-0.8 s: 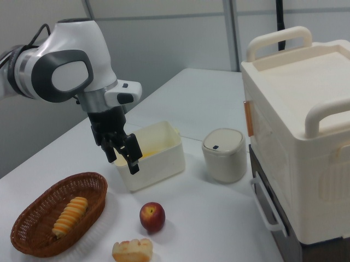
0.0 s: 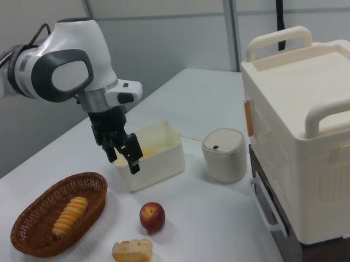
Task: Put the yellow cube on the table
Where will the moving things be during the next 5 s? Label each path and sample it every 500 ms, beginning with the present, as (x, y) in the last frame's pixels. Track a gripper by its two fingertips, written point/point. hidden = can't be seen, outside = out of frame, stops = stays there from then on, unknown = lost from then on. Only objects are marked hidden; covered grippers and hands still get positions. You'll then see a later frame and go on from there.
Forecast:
gripper: (136, 172)/(115, 161) (138, 171)/(118, 161) (142, 177)/(119, 169) (142, 178)/(119, 169) (148, 180)/(125, 171) (196, 215)/(165, 202) outside outside outside outside outside

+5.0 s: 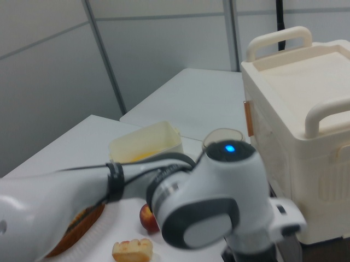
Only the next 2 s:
gripper: outside (225, 238)/(208, 229) (197, 220)/(180, 211) (185, 198)/(163, 190) (145, 169)/(124, 163)

